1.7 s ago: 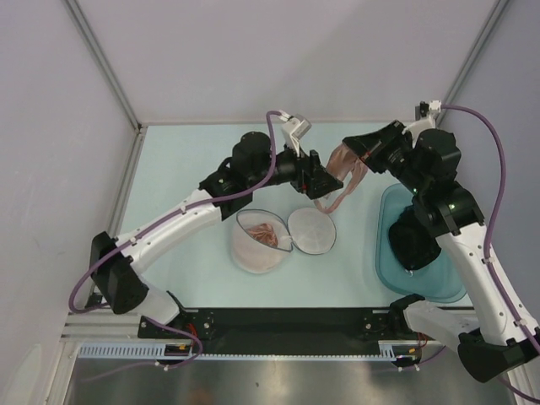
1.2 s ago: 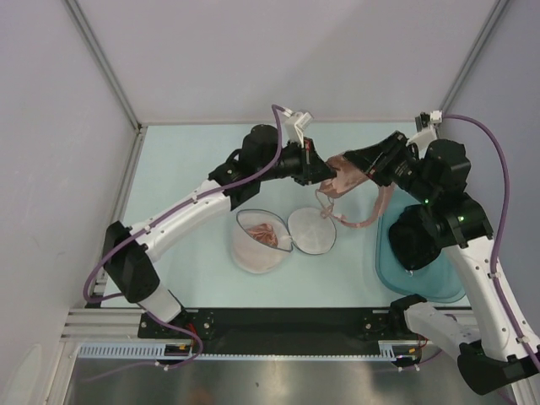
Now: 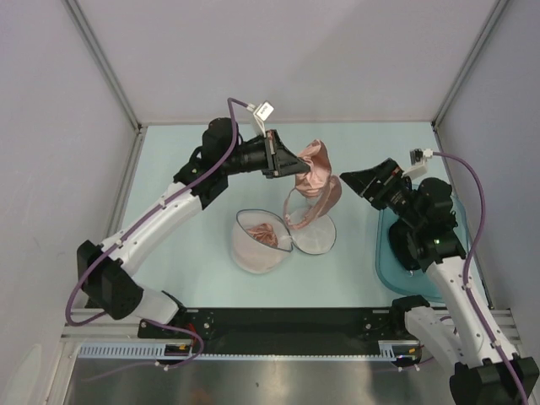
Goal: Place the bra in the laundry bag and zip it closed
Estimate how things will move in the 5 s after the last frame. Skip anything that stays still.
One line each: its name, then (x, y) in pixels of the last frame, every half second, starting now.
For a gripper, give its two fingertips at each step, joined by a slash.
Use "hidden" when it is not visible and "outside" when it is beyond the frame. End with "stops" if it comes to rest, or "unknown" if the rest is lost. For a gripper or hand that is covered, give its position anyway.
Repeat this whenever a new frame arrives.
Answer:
pink satin bra: (315, 180) (300, 161) (306, 165) (305, 166) (304, 173) (305, 173) (305, 171) (304, 171) (302, 172) (302, 162) (326, 173)
robot's left gripper: (309, 167)/(309, 167) (301, 140)/(301, 140) (315, 169)/(315, 169) (303, 158)/(303, 158) (298, 180)/(298, 180) (302, 167)/(302, 167) (301, 169)/(301, 169) (300, 173)/(300, 173) (299, 176)/(301, 173) (274, 170)/(285, 158) (264, 143)/(283, 155)
robot's right gripper: (342, 175)/(355, 184) (336, 171)/(352, 184) (330, 172)/(346, 185) (322, 154)/(338, 168) (320, 151)/(337, 165) (311, 158)/(327, 173) (312, 163)/(329, 178) (311, 160)/(326, 175) (312, 165)/(316, 169) (315, 149)/(315, 149) (344, 146)/(344, 146)

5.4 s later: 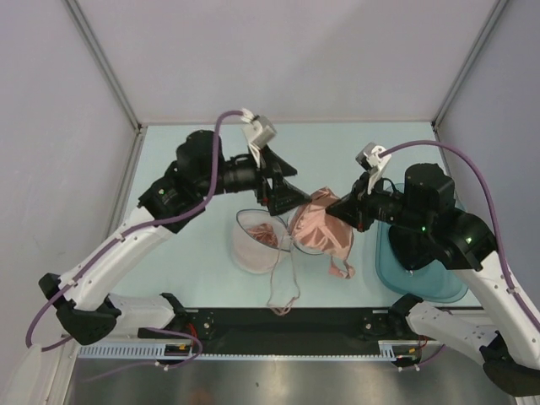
pink satin bra: (321, 232) (312, 250) (284, 225) (285, 215) (282, 233) (287, 241) (290, 237) (289, 216) (289, 197) (295, 199) (289, 208)
robot's left gripper: (298, 173)/(312, 198) (313, 229)/(313, 230) (284, 207)/(284, 207) (285, 197)/(285, 197) (287, 221)/(287, 221) (292, 229)/(292, 229) (295, 229)/(295, 229) (282, 200)/(282, 200) (280, 183)/(280, 183) (283, 187)/(283, 187) (280, 199)/(280, 199)
robot's right gripper: (328, 207)/(328, 207) (317, 229)/(318, 228) (312, 248)/(328, 234) (291, 261)/(304, 260) (288, 249)/(296, 244) (291, 265)/(294, 250) (293, 269)/(297, 249) (310, 263)/(317, 260) (305, 240)/(308, 245) (293, 230)/(297, 228) (305, 210)/(310, 208)

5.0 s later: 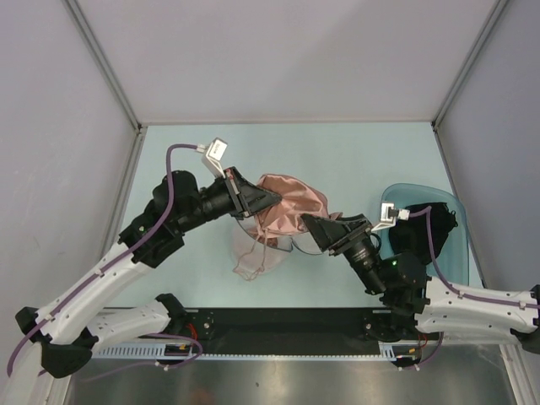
pink satin bra: (289, 208) (287, 209) (285, 211) (285, 218) (286, 226) (287, 234) (289, 238) (286, 247) (291, 249) (303, 226) (313, 183)
robot's left gripper: (280, 197)/(280, 197) (283, 204)/(283, 204) (276, 196)/(276, 196) (274, 199)/(274, 199) (284, 207)/(284, 207) (288, 220)/(288, 220) (295, 227)/(295, 227) (296, 238)/(296, 238) (286, 231)/(291, 242) (222, 205)/(241, 217) (225, 206)/(248, 204)
robot's right gripper: (303, 213)/(308, 211) (304, 209)/(309, 205) (314, 245)/(321, 245) (312, 268)/(316, 256) (296, 268)/(299, 259) (296, 259)/(297, 248) (292, 268)/(293, 254) (292, 266)/(294, 257) (289, 255)/(289, 255) (302, 233)/(303, 232) (318, 181)/(318, 181)

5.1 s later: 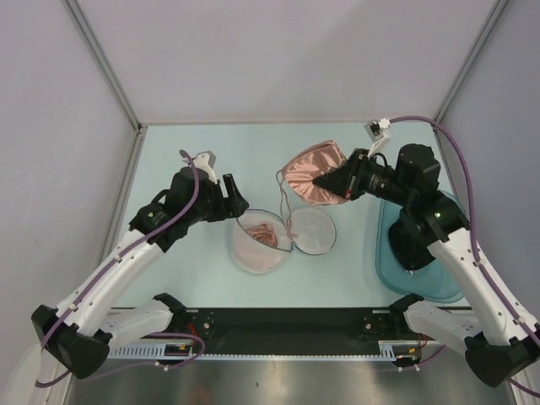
pink satin bra: (315, 175) (297, 187) (289, 190) (284, 203) (275, 219) (271, 223) (269, 222) (262, 233) (260, 240) stops
robot's left gripper: (225, 208)/(247, 204) (236, 213)/(250, 210) (243, 215)/(246, 214) (242, 217)/(242, 217) (241, 218)/(241, 218) (240, 218)/(240, 218) (240, 219)/(240, 219) (243, 218)/(243, 218) (244, 220)/(244, 220) (243, 220)/(243, 220) (234, 221)/(247, 222)
robot's right gripper: (315, 180)/(315, 180) (293, 200)/(293, 200) (290, 196)/(291, 196) (278, 215)/(279, 215) (274, 223)/(274, 224) (274, 229)/(274, 229) (271, 218)/(271, 218) (261, 240)/(261, 240) (250, 253)/(253, 252) (257, 250)/(276, 245) (312, 231)/(336, 235)

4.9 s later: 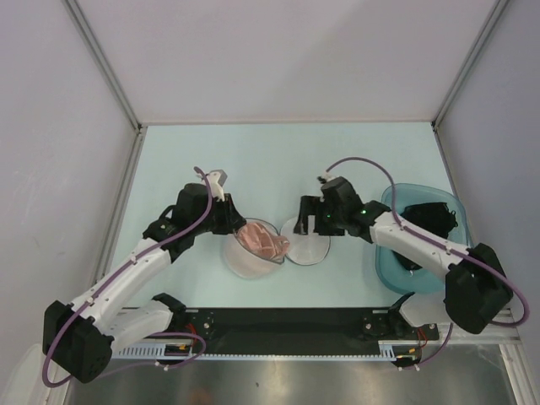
pink satin bra: (262, 240) (261, 238) (263, 238) (264, 238) (269, 237) (273, 233) (271, 232) (270, 236) (267, 238) (269, 244) (269, 245)
white mesh laundry bag with round lid: (274, 246) (274, 244) (273, 242) (276, 240) (282, 233) (283, 228) (277, 230) (278, 233) (277, 225) (278, 233) (276, 236)
robot's left gripper: (239, 221)/(245, 221) (242, 206)/(250, 207) (274, 234)/(276, 235) (277, 239)/(278, 239) (273, 242)/(273, 242) (263, 219)/(282, 225) (294, 230)/(314, 250) (297, 215)/(298, 216) (274, 210)/(274, 210) (270, 223)/(270, 223) (267, 228)/(268, 228)
robot's right gripper: (295, 231)/(319, 231) (321, 239)/(340, 245) (321, 238)/(324, 239) (328, 235)/(328, 235) (336, 206)/(336, 206) (331, 203)/(331, 203) (313, 201)/(313, 201) (306, 207)/(307, 207) (307, 230)/(329, 234) (289, 236)/(300, 244) (287, 243)/(293, 247)

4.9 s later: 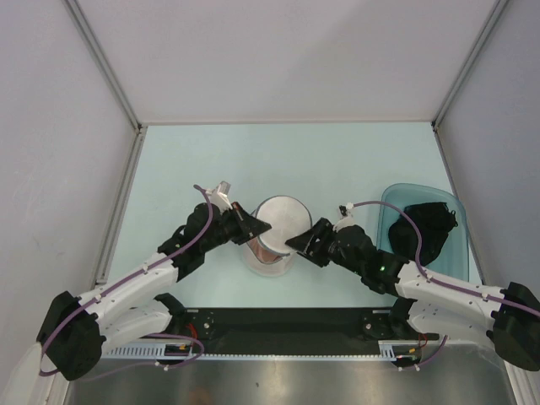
white mesh laundry bag with round lid: (277, 235) (273, 238) (274, 238) (276, 237) (277, 233) (279, 228) (285, 234) (286, 237) (287, 235) (287, 229) (282, 229)
robot's left gripper: (269, 225)/(269, 225) (245, 230)/(255, 231) (272, 261)/(288, 264) (281, 255)/(285, 256) (280, 253)/(280, 253) (265, 249)/(265, 249) (283, 249)/(283, 249) (290, 252)/(290, 252) (288, 255)/(288, 255) (262, 237)/(262, 237) (281, 250)/(281, 250)
robot's right gripper: (287, 242)/(295, 248) (283, 242)/(284, 243) (284, 239)/(285, 240) (287, 239)/(288, 240) (288, 237)/(289, 238) (295, 227)/(296, 227) (306, 216)/(328, 225) (297, 244)/(312, 257) (295, 240)/(297, 243) (309, 228)/(309, 228) (288, 196)/(295, 199)

